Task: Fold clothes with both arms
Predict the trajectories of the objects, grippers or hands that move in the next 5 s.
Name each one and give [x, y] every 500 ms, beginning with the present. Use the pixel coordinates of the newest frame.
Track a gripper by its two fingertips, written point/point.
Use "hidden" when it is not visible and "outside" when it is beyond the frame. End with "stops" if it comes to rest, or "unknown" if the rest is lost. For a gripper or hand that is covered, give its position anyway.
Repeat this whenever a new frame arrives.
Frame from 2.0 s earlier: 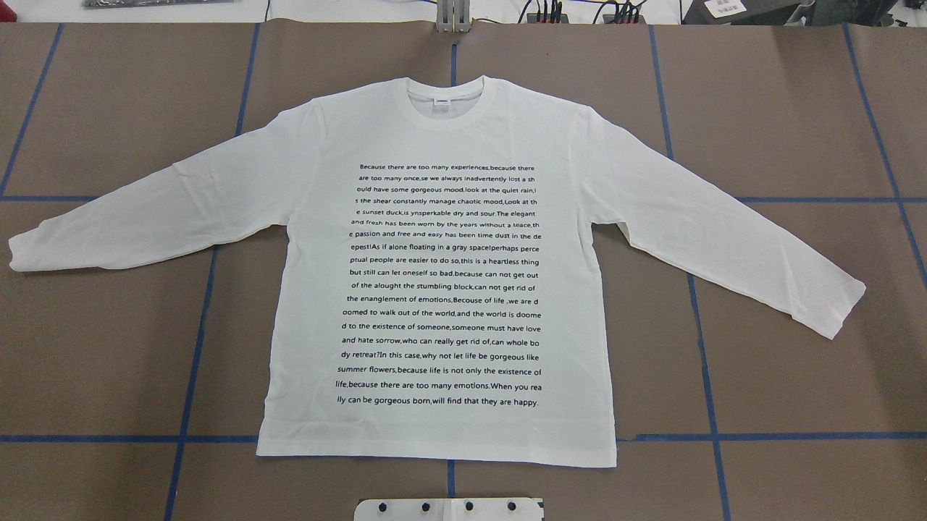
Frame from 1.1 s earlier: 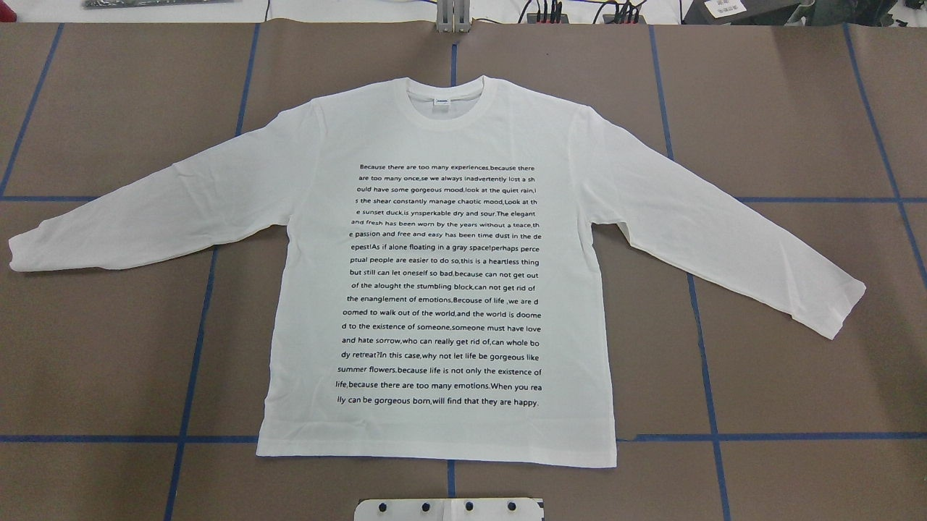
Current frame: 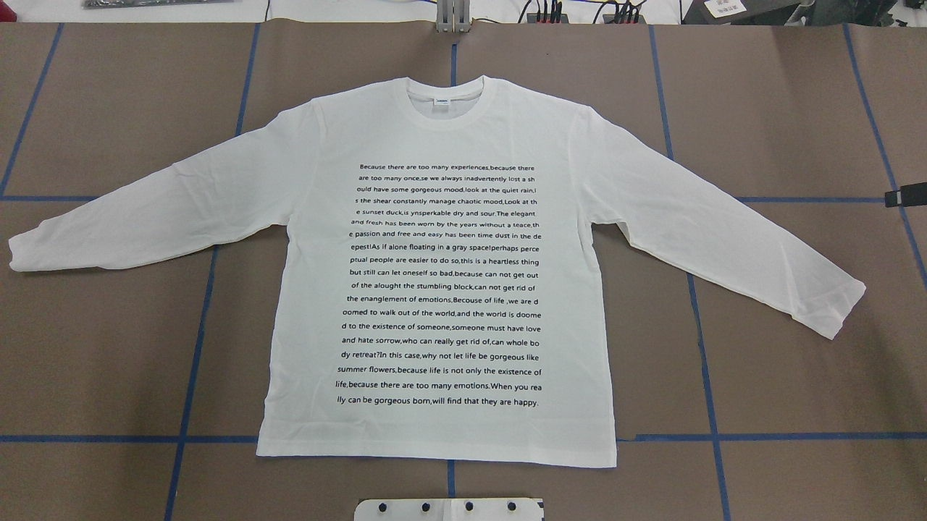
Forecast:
white long-sleeve printed shirt: [440, 268] [440, 268] [440, 268] [440, 268] [440, 268] [440, 268] [440, 267] [439, 266] [434, 263] [427, 262] [419, 265]
robot's right gripper: [885, 201]/outside [827, 245]/[871, 246] [835, 259]/[870, 259] [836, 273]/[866, 273] [837, 280]/[863, 279] [837, 282]/[860, 281] [847, 281]/[848, 281] [820, 229]/[822, 229] [743, 122]/[744, 122] [626, 61]/[628, 61] [459, 35]/[460, 35]

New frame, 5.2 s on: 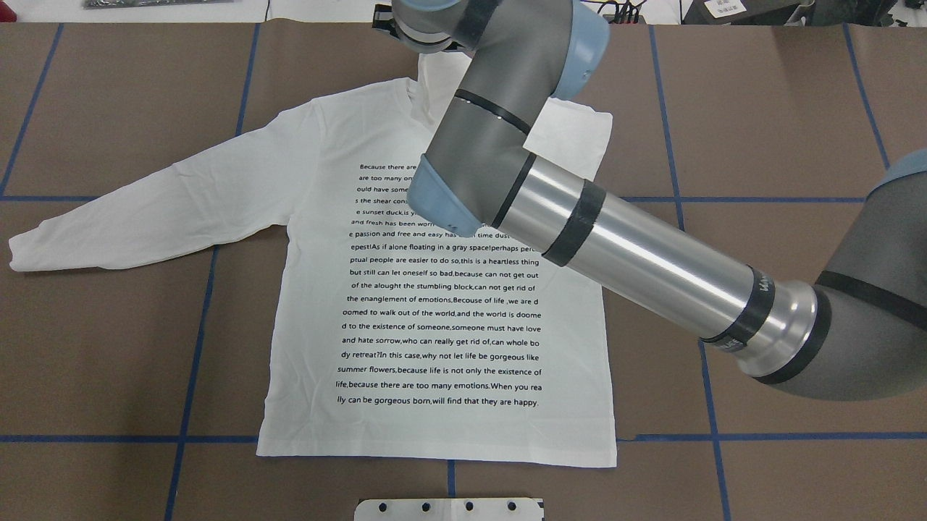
robot's left gripper: outside outside outside outside outside outside outside/[32, 242] [3, 243]/[41, 249] [13, 252]/[49, 259] [17, 256]/[49, 263] [40, 258]/[41, 258]
robot's right gripper: [418, 46]/[420, 47] [337, 93]/[354, 97] [307, 90]/[365, 104] [398, 45]/[459, 55] [579, 28]/[640, 27] [718, 58]/[776, 49] [733, 63]/[791, 54] [737, 66]/[795, 56] [740, 68]/[798, 59] stops

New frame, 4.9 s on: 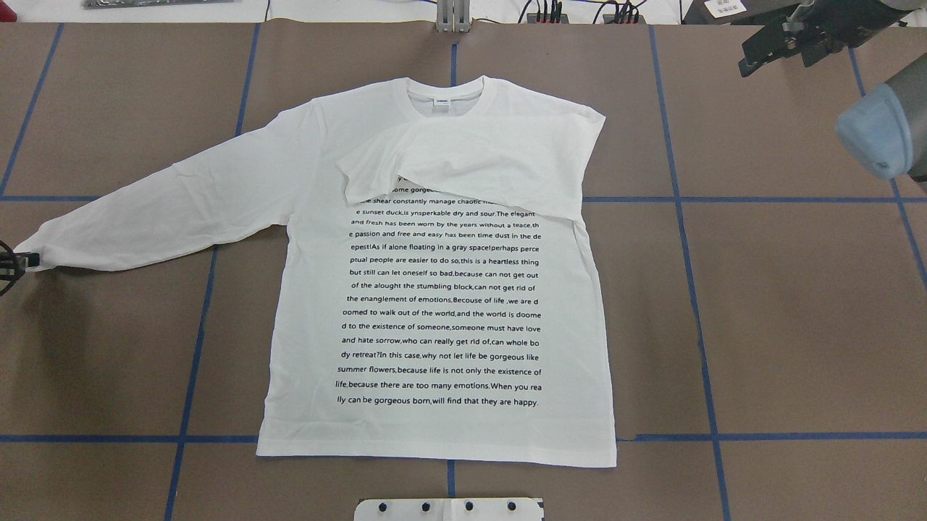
white long-sleeve printed shirt: [414, 271] [416, 271] [422, 269] [432, 271] [438, 273] stops
robot's left gripper: [36, 258]/[40, 259] [73, 232]/[74, 233] [171, 176]/[172, 177] [285, 100]/[286, 100] [391, 62]/[393, 62] [486, 115]/[488, 115] [521, 191]/[544, 190] [469, 177]/[525, 182] [335, 120]/[384, 140] [260, 99]/[303, 128] [248, 104]/[292, 132]
robot's right gripper: [743, 71]/[801, 61] [747, 76]/[805, 66] [751, 81]/[809, 71] [753, 84]/[811, 75] [754, 85]/[812, 76] [754, 86]/[813, 77] [754, 88]/[812, 80] [694, 107]/[751, 98] [580, 137]/[637, 130] [481, 157]/[536, 151] [457, 184]/[508, 174]

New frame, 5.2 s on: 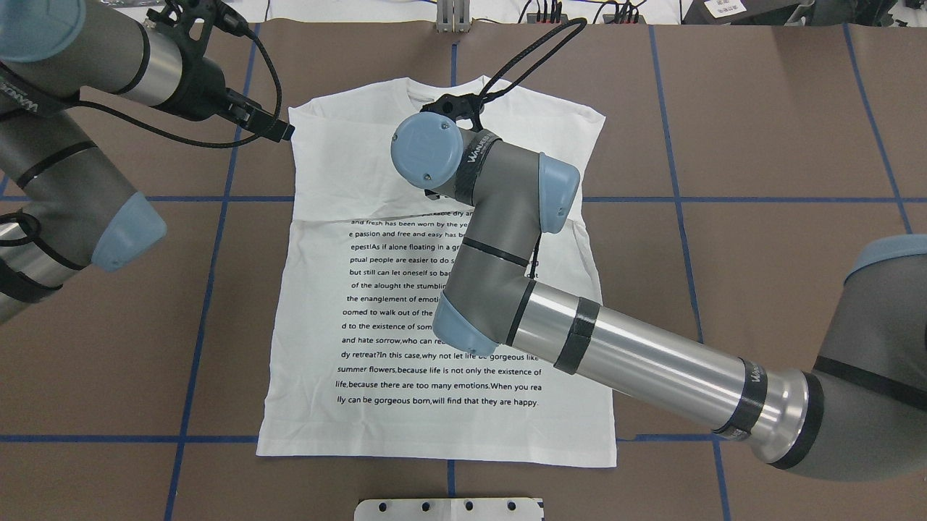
robot's left gripper: [247, 105]/[290, 133] [247, 106]/[290, 134] [247, 106]/[292, 133] [250, 108]/[294, 133] [255, 134]/[302, 153] [246, 249]/[297, 260] [236, 362]/[291, 366] [232, 424]/[286, 428] [246, 435]/[277, 437] [258, 437]/[288, 439] [270, 436]/[288, 438]
robot's right gripper: [459, 191]/[509, 180] [483, 205]/[530, 189] [519, 193]/[562, 170] [568, 151]/[612, 120] [582, 154]/[635, 132] [611, 243]/[672, 240] [613, 340]/[676, 342] [609, 354]/[672, 355] stops

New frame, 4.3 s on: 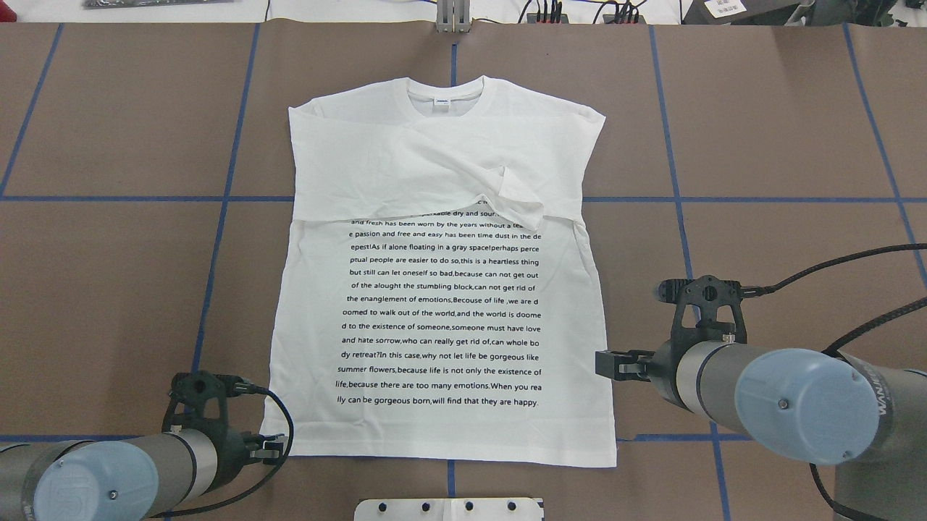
white long-sleeve printed shirt: [442, 276] [442, 276] [442, 276] [442, 276] [442, 276] [442, 276] [442, 276] [442, 276] [443, 276] [445, 279] [445, 315]
robot's left gripper: [252, 437]/[283, 439] [267, 436]/[292, 438] [276, 435]/[277, 435] [286, 433]/[287, 433] [293, 430]/[294, 430] [289, 420]/[290, 420] [286, 414]/[287, 414] [284, 412]/[285, 412] [283, 412]/[284, 412] [283, 412]/[284, 412] [252, 447]/[253, 447]
robot's right gripper: [607, 358]/[670, 359] [606, 358]/[670, 359] [604, 362]/[667, 362] [595, 386]/[655, 386] [596, 408]/[647, 409] [597, 425]/[638, 425] [595, 442]/[632, 439] [592, 453]/[622, 450] [597, 454]/[612, 452] [606, 449]/[608, 448] [644, 454]/[647, 454]

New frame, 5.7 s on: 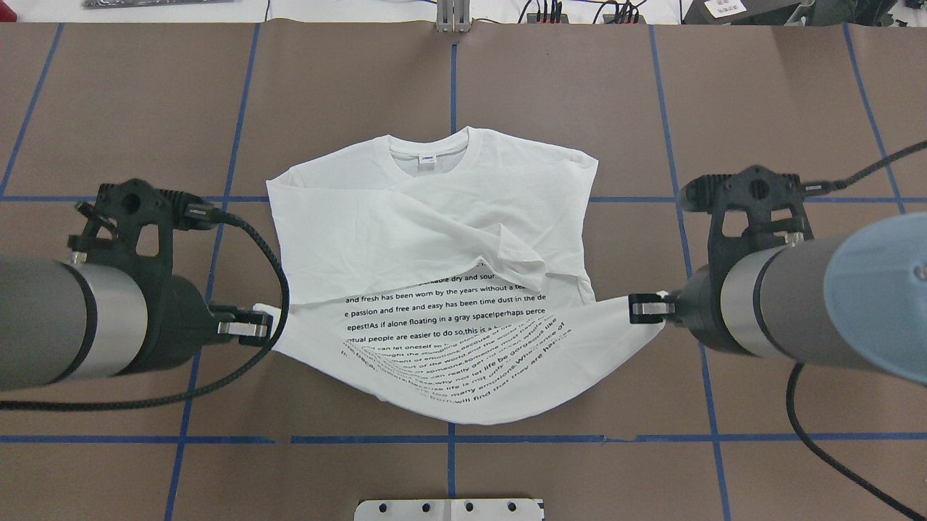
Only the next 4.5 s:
white long-sleeve printed shirt: [439, 278] [437, 253] [435, 227] stops
robot's left gripper: [259, 320]/[261, 320] [254, 173]/[256, 174] [275, 132]/[276, 132] [287, 141]/[288, 141] [291, 158]/[292, 158] [267, 160]/[301, 171] [243, 233]/[290, 244] [265, 287]/[312, 295] [282, 305]/[315, 311] [290, 295]/[295, 296]
robot's right gripper: [658, 310]/[661, 310] [635, 181]/[638, 181] [573, 120]/[576, 120] [562, 121]/[564, 121] [562, 132]/[567, 132] [538, 123]/[586, 121] [558, 131]/[612, 127] stops

